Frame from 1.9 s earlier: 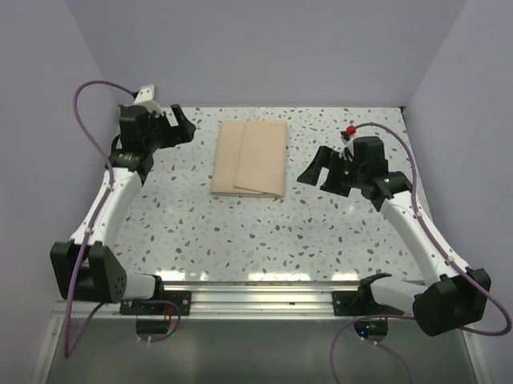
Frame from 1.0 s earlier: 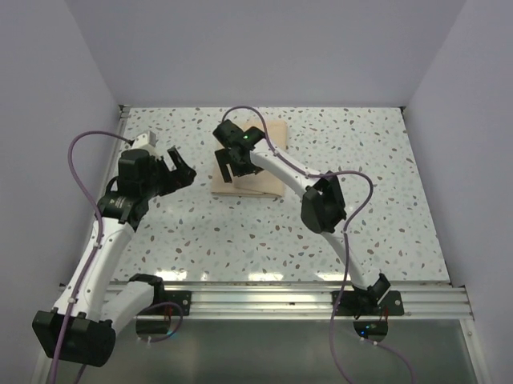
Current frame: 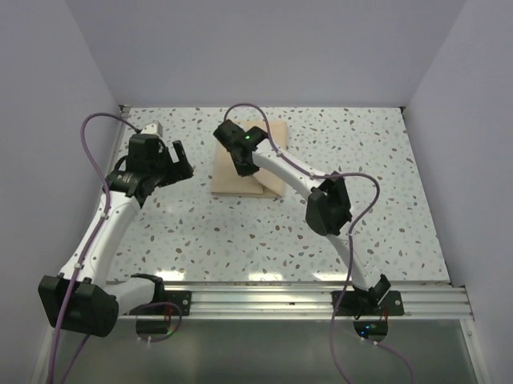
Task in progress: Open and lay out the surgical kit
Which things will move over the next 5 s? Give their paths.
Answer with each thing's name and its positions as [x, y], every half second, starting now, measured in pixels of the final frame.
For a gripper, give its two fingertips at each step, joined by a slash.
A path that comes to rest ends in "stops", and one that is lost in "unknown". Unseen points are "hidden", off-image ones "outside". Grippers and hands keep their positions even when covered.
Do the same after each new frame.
beige wrapping cloth: [250, 158] [271, 162] [275, 162] [275, 163] [266, 163] [255, 163] [250, 163] [250, 162] [250, 164] [247, 179] [244, 193]
robot's left gripper: [167, 177]/[192, 170] [210, 168]/[235, 169] [251, 184]/[271, 191] [252, 182]/[252, 182] [152, 152]/[173, 146] [152, 187]/[179, 180] [154, 193]/[181, 186] [154, 198]/[180, 191] [151, 198]/[179, 190] [139, 176]/[169, 167] [132, 196]/[162, 183]
robot's right gripper: [250, 172]/[252, 171] [311, 177]/[324, 174] [333, 173]/[361, 171] [337, 172]/[365, 171] [311, 142]/[339, 144] [313, 137]/[335, 142] [310, 132]/[328, 138] [314, 131]/[322, 133] [320, 135]/[320, 135] [315, 117]/[315, 117] [304, 215]/[304, 215]

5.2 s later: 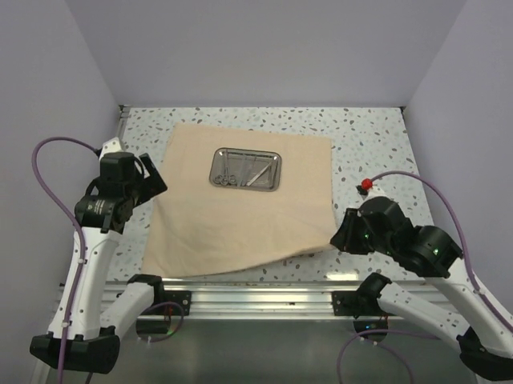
steel scissors: [226, 170] [226, 170] [226, 170] [226, 170] [226, 170] [226, 170] [227, 170] [225, 167] [224, 173] [231, 209] [244, 254]
robot's left gripper: [131, 197]/[160, 182] [135, 194]/[164, 180] [189, 165]/[212, 160] [220, 152]/[231, 150] [223, 158]/[232, 157] [221, 163]/[229, 162] [223, 162]/[224, 162] [224, 153]/[225, 152] [220, 154]/[221, 154] [237, 205]/[239, 205] [237, 227]/[265, 227]
robot's right gripper: [330, 239]/[337, 240] [304, 218]/[334, 220] [268, 167]/[295, 163] [278, 182]/[304, 177] [289, 185]/[316, 181] [293, 185]/[319, 181] [295, 186]/[320, 182] [292, 187]/[318, 183] [288, 187]/[314, 183] [295, 186]/[324, 184] [313, 198]/[344, 197]

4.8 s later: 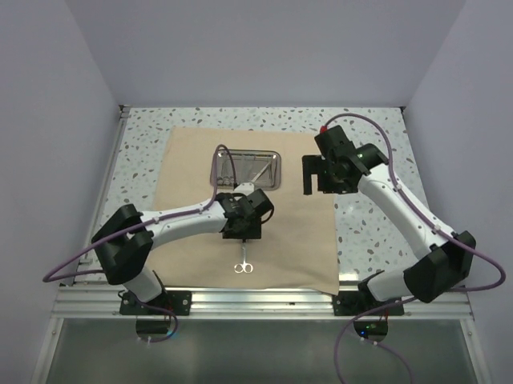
robot's left gripper: [235, 235]/[253, 235] [234, 163]/[260, 158] [228, 149]/[242, 147] [221, 151]/[232, 150] [219, 158]/[226, 157] [223, 158]/[224, 158] [221, 144]/[222, 144] [220, 156]/[221, 156] [222, 155]/[229, 154] [225, 162]/[232, 161] [227, 161]/[232, 160]
robot's right gripper: [308, 192]/[338, 191] [307, 199]/[337, 198] [300, 197]/[328, 195] [300, 199]/[328, 196] [299, 197]/[327, 194] [300, 196]/[328, 193] [300, 196]/[328, 193] [299, 199]/[327, 195] [304, 208]/[332, 204] stops

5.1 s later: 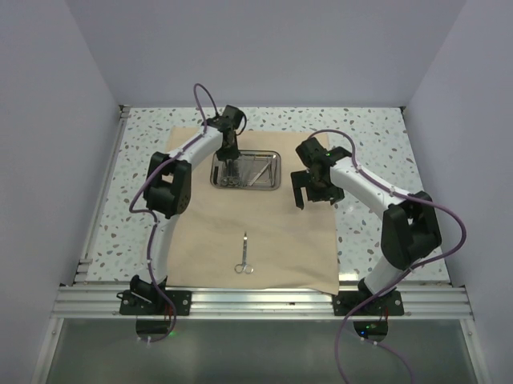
ring-handled steel forceps: [231, 171] [233, 171] [233, 174] [238, 196] [252, 234] stops
robot's left gripper: [227, 161]/[232, 160] [230, 159]/[233, 159] [233, 156]/[233, 156] [247, 193]/[247, 193] [252, 217]/[267, 217] [241, 153]/[254, 152] [223, 157]/[234, 156] [217, 163]/[227, 162] [222, 158]/[228, 156] [226, 155]/[226, 155] [231, 139]/[231, 139]

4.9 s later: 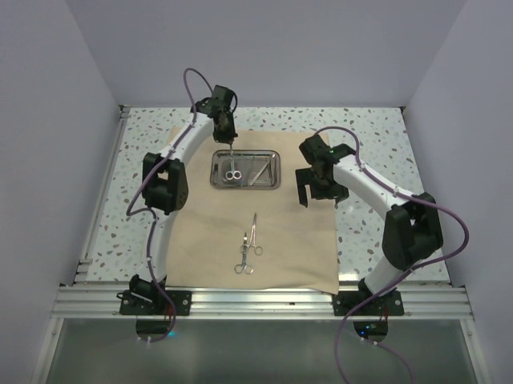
steel scissors: [232, 162] [238, 181] [260, 236] [256, 246] [252, 250] stops
steel tweezers: [259, 174] [259, 174] [259, 174] [259, 174] hidden [259, 174] [259, 174] [259, 174] [259, 174] [261, 174] [266, 190]
robot's left gripper: [231, 142]/[231, 142] [234, 162]/[234, 162] [258, 216]/[258, 216] [251, 224]/[253, 224] [243, 190]/[260, 194] [210, 181]/[228, 183] [204, 179]/[220, 181] [201, 184]/[216, 185] [199, 183]/[213, 184] [196, 182]/[211, 183] [197, 174]/[213, 174]
robot's right gripper: [307, 205]/[335, 201] [307, 206]/[335, 203] [308, 211]/[336, 208] [309, 211]/[337, 208] [294, 185]/[319, 183] [272, 166]/[289, 166] [249, 168]/[266, 168] [249, 173]/[265, 174] [258, 170]/[266, 170] [260, 170]/[260, 170] [263, 168]/[264, 168]

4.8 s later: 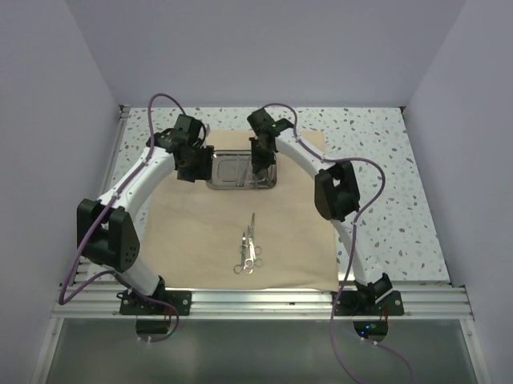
steel tweezers: [256, 175] [287, 220] [303, 247] stops
steel tweezers: [266, 171] [266, 171] [266, 171] [266, 171] [266, 171] [261, 172] [271, 185] [290, 230] [295, 252] stops
robot's left gripper: [196, 180]/[211, 181] [212, 163]/[227, 163] [250, 153]/[263, 153] [258, 165]/[266, 165] [258, 162]/[265, 162] [259, 161]/[259, 161] [259, 165]/[259, 165] [296, 224]/[296, 224] [295, 229]/[315, 230] [267, 167]/[281, 167] [256, 170]/[269, 172]
robot's right gripper: [256, 170]/[256, 170] [291, 198]/[292, 198] [290, 242]/[314, 241] [291, 230]/[318, 229] [294, 233]/[322, 231] [295, 233]/[323, 231] [298, 209]/[327, 208] [326, 162]/[357, 167] [341, 166]/[373, 175] [346, 173]/[379, 182] [344, 175]/[377, 183]

